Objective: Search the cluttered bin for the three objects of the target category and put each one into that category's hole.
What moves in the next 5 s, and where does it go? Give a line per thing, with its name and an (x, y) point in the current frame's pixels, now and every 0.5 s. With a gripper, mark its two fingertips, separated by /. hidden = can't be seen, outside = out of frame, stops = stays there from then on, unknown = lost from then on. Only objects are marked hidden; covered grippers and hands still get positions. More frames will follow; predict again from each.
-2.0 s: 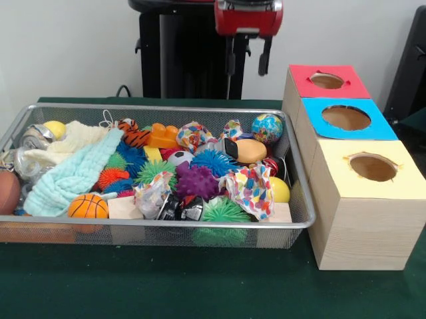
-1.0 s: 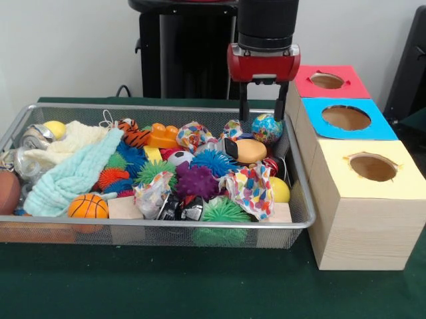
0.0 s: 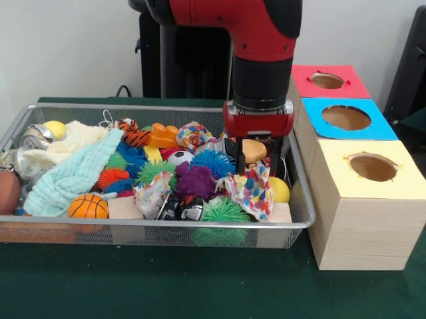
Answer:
polka-dot tissue paper: (250, 191) (246, 192) (245, 193) (242, 181) (262, 159) (290, 154) (323, 123) (352, 78) (359, 41) (389, 58) (389, 76)
gripper: (269, 170)/(244, 171) (262, 181)/(243, 182) (250, 184)/(250, 184) (258, 162)/(258, 162) (288, 117)/(288, 117) (321, 92)/(321, 92) (363, 64)/(363, 64) (384, 15)/(384, 15) outside outside outside

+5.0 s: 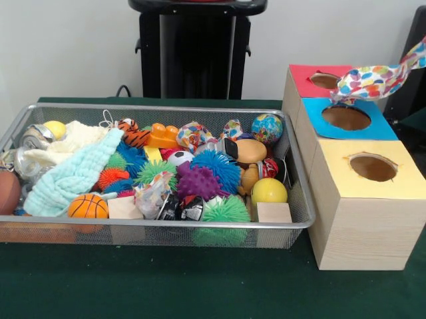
polka-dot tissue paper: (389, 76) (405, 104) (421, 133) (387, 134) (369, 140) (370, 141) (379, 146) (371, 144) (373, 144) (380, 145) (334, 165)
gripper: outside outside outside (383, 44)/(383, 44) (347, 76)/(347, 76) (360, 83)/(360, 83) (376, 93)/(375, 93) (390, 98)/(357, 97) (393, 100)/(360, 99) (408, 81)/(375, 81) outside/(408, 13)

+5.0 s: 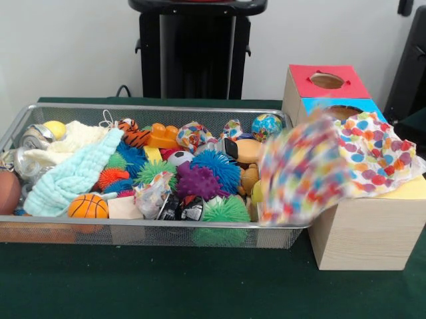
gripper: outside/(411, 5) outside/(418, 12) outside/(401, 51) (407, 62)/(407, 62) (404, 65)/(404, 65) (395, 89)/(395, 89) (371, 104)/(371, 104) (366, 110)/(366, 110) (358, 129)/(358, 129) (355, 137)/(355, 137) (364, 137)/(364, 137)

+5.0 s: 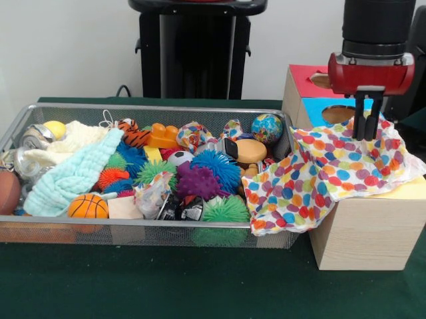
polka-dot tissue paper: (331, 171) (331, 172) (331, 173) (330, 173) (327, 174) (327, 174) (328, 174) (328, 174) (327, 174) (321, 175) (321, 179)
gripper: (362, 137)/(362, 137) (377, 140)/(377, 140) (375, 149)/(375, 149) (372, 150)/(372, 150) (369, 152)/(369, 152) (370, 153)/(370, 153) (372, 153)/(372, 153) (385, 153)/(385, 153) (383, 158)/(383, 158) (360, 171)/(360, 171) (359, 176)/(359, 176)

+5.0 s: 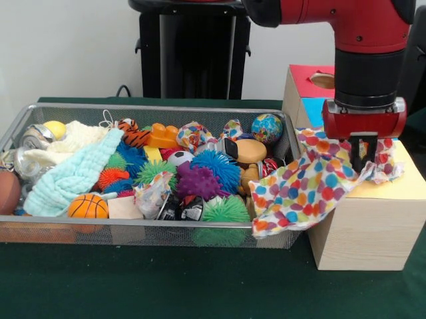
polka-dot tissue paper: (321, 179) (322, 181) (319, 183) (320, 183) (324, 180) (329, 177) stops
gripper: (359, 176)/(359, 176) (363, 183)/(363, 183) (374, 196)/(374, 196) (375, 195)/(375, 195) (379, 177)/(379, 177) (387, 157)/(387, 157) (399, 148)/(399, 148) (397, 137)/(397, 137) (377, 123)/(377, 123) (358, 133)/(358, 133) (363, 134)/(363, 134)

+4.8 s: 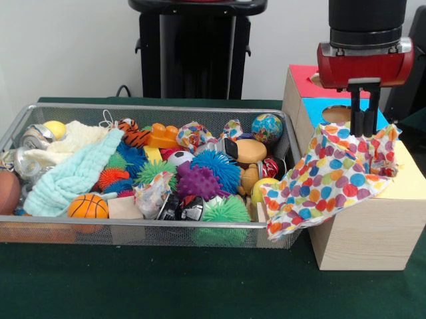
polka-dot tissue paper: (330, 175) (330, 175) (330, 175) (330, 175) (330, 176) (329, 177) (330, 178) (333, 175) (334, 168) (335, 164) (335, 162)
gripper: (359, 134)/(359, 134) (367, 139)/(367, 139) (360, 150)/(360, 150) (349, 160)/(349, 160) (351, 168)/(351, 168) (349, 174)/(349, 174) (349, 175)/(349, 175) (371, 174)/(371, 174) (388, 170)/(388, 170) (386, 169)/(386, 169) (385, 167)/(385, 167)

